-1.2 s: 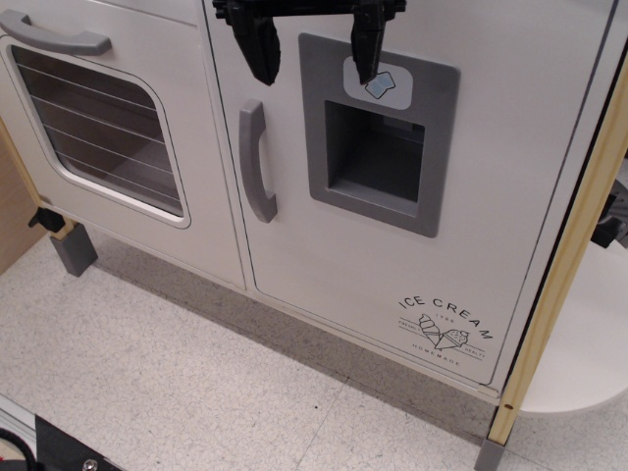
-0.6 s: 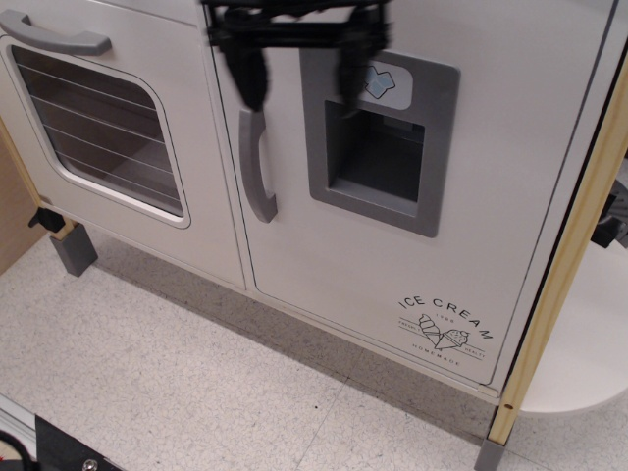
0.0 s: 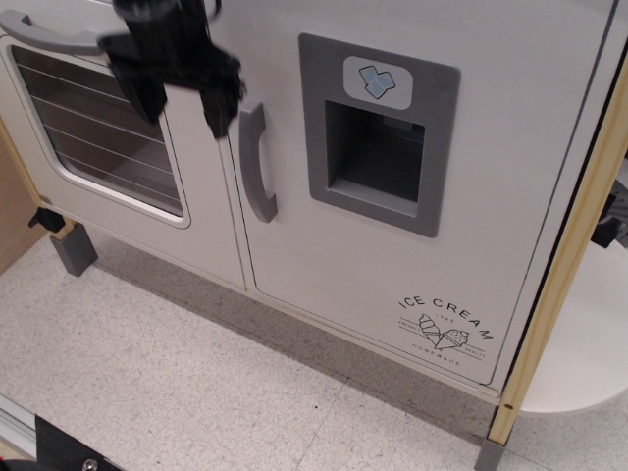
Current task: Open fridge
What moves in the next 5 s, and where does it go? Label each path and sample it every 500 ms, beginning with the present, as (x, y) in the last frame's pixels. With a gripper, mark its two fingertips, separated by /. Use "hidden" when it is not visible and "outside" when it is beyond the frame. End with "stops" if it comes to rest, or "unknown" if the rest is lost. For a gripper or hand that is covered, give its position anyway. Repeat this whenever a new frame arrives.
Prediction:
white toy fridge door: (397, 155) (397, 155) (397, 155) (390, 162) (383, 168) (380, 172) (380, 172) (381, 171) (382, 170) (383, 168) (377, 173)
black robot gripper: (154, 123)/(220, 137) (185, 141)/(248, 159) (226, 154)/(270, 171) (220, 172)/(255, 185) (213, 190)/(240, 199) (166, 186)/(202, 198) (64, 160)/(124, 172) (29, 116)/(102, 113) (62, 78)/(137, 64) (90, 55)/(166, 37) (107, 50)/(187, 33)

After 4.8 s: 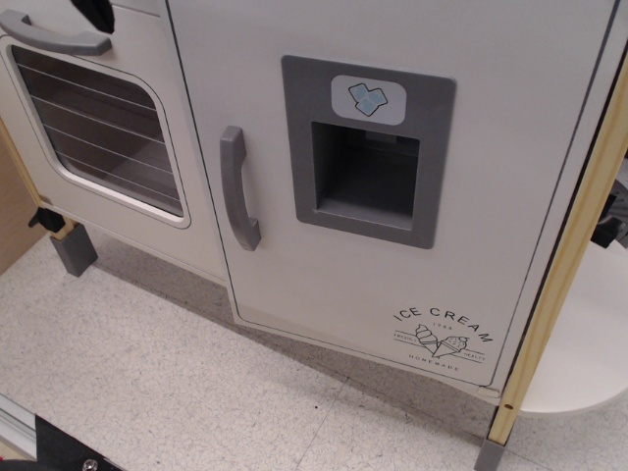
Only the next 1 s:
white toy fridge door: (383, 169) (368, 179) (339, 203)
black robot gripper: (110, 32)/(188, 16) (103, 77)/(185, 58) (77, 150)/(167, 130)

